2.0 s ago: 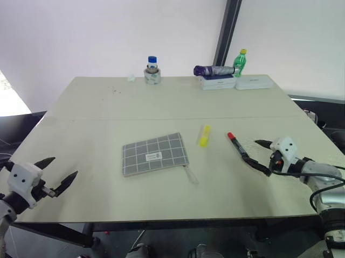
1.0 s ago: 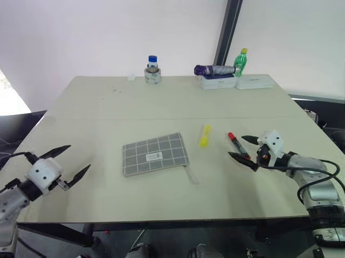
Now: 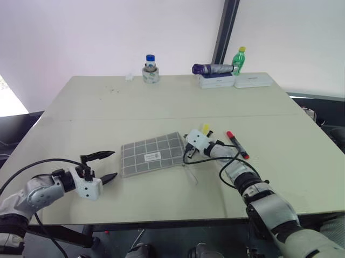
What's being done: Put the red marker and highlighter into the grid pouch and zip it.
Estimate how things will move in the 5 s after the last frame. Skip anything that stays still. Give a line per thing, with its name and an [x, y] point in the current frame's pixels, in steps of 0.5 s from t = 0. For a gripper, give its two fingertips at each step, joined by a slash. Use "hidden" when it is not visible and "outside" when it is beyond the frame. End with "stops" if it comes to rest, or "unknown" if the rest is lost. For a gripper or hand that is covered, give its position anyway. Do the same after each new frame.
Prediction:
grey grid pouch: [154, 154] [151, 154] [147, 154] [146, 154] [146, 154] [148, 154] [151, 154] [151, 154] [144, 155] [143, 154] [142, 151]
left gripper: [115, 152]/[118, 173] [117, 152]/[119, 173] [119, 152]/[121, 173] [120, 152]/[121, 173] [120, 152]/[121, 173] [120, 152]/[122, 173] [124, 150]/[124, 171] [125, 147]/[125, 168] [125, 147]/[124, 168] [124, 156]/[124, 162] [122, 156]/[122, 159]
right gripper: [183, 137]/[184, 135] [180, 137]/[181, 136] [177, 138]/[177, 136] [168, 143]/[169, 141] [151, 154]/[151, 152] [155, 160]/[155, 159] [169, 160]/[169, 159] [177, 140]/[178, 139] [170, 138]/[170, 136] [174, 133]/[175, 131] [174, 134]/[175, 133]

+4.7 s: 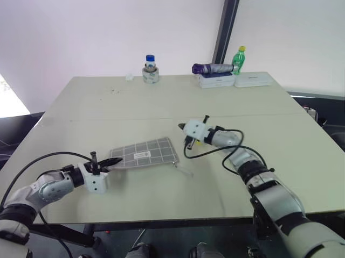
grey grid pouch: [143, 154] [142, 149] [142, 145] [144, 145] [151, 150] [152, 151] [151, 151] [159, 156] [164, 154] [161, 149] [148, 140]
left gripper: [123, 159]/[122, 161] [122, 155]/[122, 157] [121, 151]/[121, 154] [123, 150]/[123, 152] [130, 148]/[131, 150] [131, 149]/[132, 151] [131, 157]/[130, 159] [142, 160]/[141, 162] [147, 158]/[147, 160] [142, 155]/[142, 157] [127, 147]/[127, 149]
right gripper: [178, 126]/[178, 124] [172, 140]/[173, 138] [165, 154]/[167, 152] [157, 158]/[158, 157] [144, 162]/[145, 160] [139, 164]/[139, 162] [146, 168]/[146, 166] [145, 178]/[145, 176] [139, 175]/[139, 173] [151, 181]/[148, 160] [181, 159]/[190, 144]

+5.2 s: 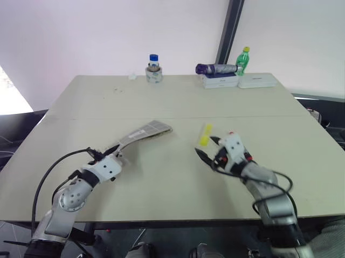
grey grid pouch: [142, 135] [143, 138] [143, 139] [143, 138] [145, 134] [148, 133] [151, 138] [156, 149] [156, 147] [155, 144] [155, 142]
yellow highlighter: [204, 135] [204, 135] [204, 135] [205, 130] [188, 133] [173, 139] [169, 144] [161, 153] [160, 150] [160, 147] [160, 144]
left gripper: [120, 144]/[121, 146] [121, 147]/[122, 148] [122, 148]/[124, 150] [123, 147]/[124, 149] [124, 144]/[125, 145] [126, 143]/[127, 144] [131, 146]/[132, 148] [140, 152]/[140, 154] [138, 149]/[138, 151] [136, 147]/[137, 149] [135, 145]/[135, 147]
right gripper: [195, 148]/[209, 137] [193, 141]/[208, 135] [196, 140]/[207, 137] [202, 137]/[210, 135] [192, 142]/[198, 136] [179, 149]/[184, 140] [175, 152]/[178, 142] [167, 157]/[167, 147] [189, 154]/[194, 146] [212, 151]/[221, 145] [232, 149]/[243, 145]

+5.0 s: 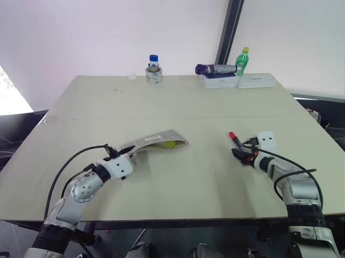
grey grid pouch: [155, 142] [155, 142] [156, 143] [163, 147] [166, 149] [166, 147] [170, 146] [175, 147] [180, 148] [175, 152] [171, 156]
yellow highlighter: [160, 144] [160, 144] [161, 144] [167, 145] [170, 147] [173, 147] hidden hidden hidden hidden hidden
red-capped marker: [240, 146] [221, 145] [185, 155] [172, 153] [169, 152] [169, 148] hidden hidden hidden hidden hidden
left gripper: [135, 145]/[135, 147] [135, 145]/[136, 147] [137, 145]/[138, 148] [146, 150]/[146, 152] [148, 152]/[148, 154] [147, 144]/[148, 146] [150, 143]/[151, 145] [156, 147]/[156, 149] [161, 151]/[161, 153] [143, 152]/[149, 159] [121, 152]/[135, 164]
right gripper: [232, 149]/[243, 145] [220, 150]/[227, 146] [186, 160]/[190, 153] [171, 155]/[172, 150] [167, 159]/[170, 143] [180, 149]/[186, 125] [178, 166]/[182, 146] [168, 166]/[171, 155] [158, 166]/[160, 164] [180, 168]/[183, 161] [206, 167]/[213, 155]

